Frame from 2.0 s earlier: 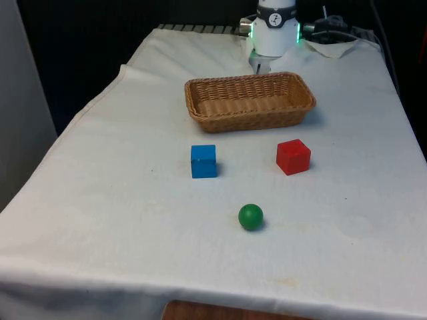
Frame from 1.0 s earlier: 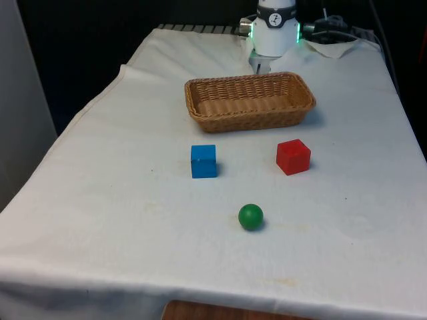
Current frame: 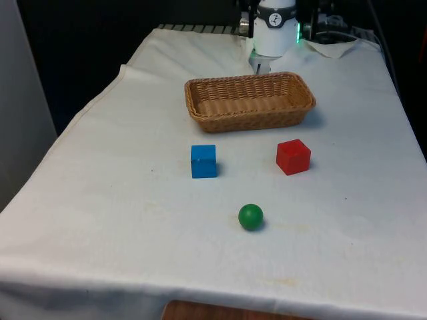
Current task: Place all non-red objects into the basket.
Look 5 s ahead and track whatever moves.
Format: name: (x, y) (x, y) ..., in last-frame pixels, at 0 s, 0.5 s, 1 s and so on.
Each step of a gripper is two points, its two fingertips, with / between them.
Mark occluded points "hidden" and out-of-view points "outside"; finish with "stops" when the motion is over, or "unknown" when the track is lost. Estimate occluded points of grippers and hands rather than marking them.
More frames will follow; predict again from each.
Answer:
black two-finger gripper: (251, 38)/(312, 41) (240, 68)/(302, 70) (236, 96)/(297, 98) (235, 124)/(295, 125) (233, 150)/(292, 151) (231, 169)/(288, 170) (229, 183)/(286, 184) (227, 198)/(283, 199) (228, 208)/(278, 209) (231, 215)/(272, 217) (234, 223)/(266, 224)

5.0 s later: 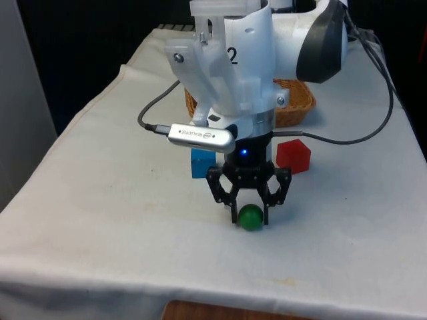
green ball: (251, 217) (248, 210) (245, 180) (242, 152) (237, 133) (231, 115) (236, 107) (239, 98) (238, 87) (240, 80) (237, 84)
black two-finger gripper: (234, 223)/(266, 224) (233, 216)/(263, 217) (230, 187)/(260, 188) (226, 160)/(258, 159) (221, 141)/(252, 139) (216, 123)/(246, 119) (222, 116)/(251, 112) (226, 107)/(254, 102) (225, 95)/(252, 92) (228, 88)/(254, 84) (225, 91)/(250, 88)

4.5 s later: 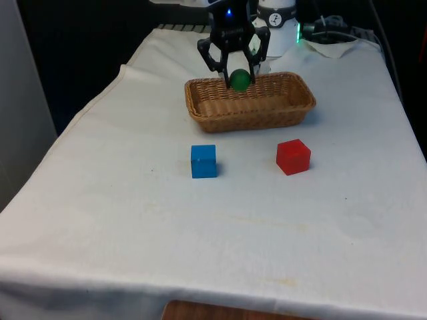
green ball: (240, 80) (237, 84) (234, 87) (231, 91) (252, 99) (274, 108) (268, 110) (263, 111) stops
black two-finger gripper: (228, 88)/(254, 84) (225, 91)/(250, 88) (222, 94)/(246, 91) (220, 97)/(242, 95) (215, 96)/(246, 93) (210, 95)/(250, 92) (211, 85)/(254, 81) (207, 81)/(250, 77) (193, 84)/(239, 82) (180, 94)/(226, 93) (174, 113)/(222, 113)

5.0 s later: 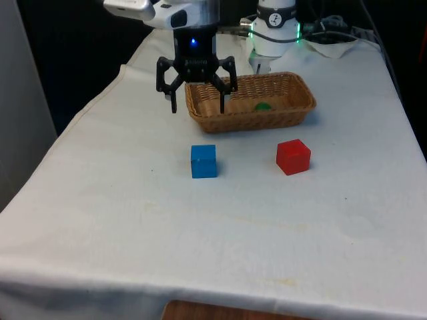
blue cube: (204, 161) (204, 161) (204, 161) (204, 161) (207, 161) (211, 161) (213, 157) (211, 139) (210, 113) (207, 88) (206, 66)
black two-finger gripper: (174, 113)/(222, 113) (178, 123)/(225, 123) (181, 133)/(229, 132) (185, 143)/(232, 142) (190, 153)/(231, 151) (196, 162)/(229, 161) (198, 163)/(227, 162) (197, 145)/(226, 143) (195, 119)/(225, 116) (193, 94)/(223, 91) (192, 73)/(221, 68)

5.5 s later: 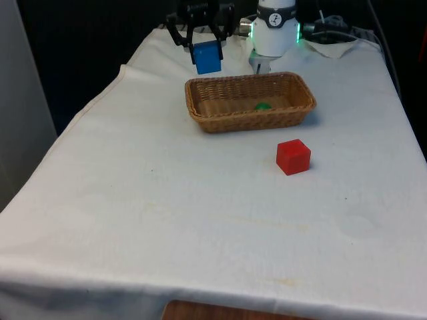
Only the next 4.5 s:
blue cube: (207, 57) (211, 56) (216, 61) (221, 70) (223, 80) (225, 90) (226, 96) stops
black two-finger gripper: (193, 64)/(222, 59) (198, 62)/(225, 58) (203, 66)/(229, 63) (208, 75)/(235, 71) (207, 81)/(237, 78) (205, 87)/(240, 84) (206, 88)/(244, 84) (211, 78)/(251, 74) (215, 71)/(257, 67) (219, 65)/(262, 61)

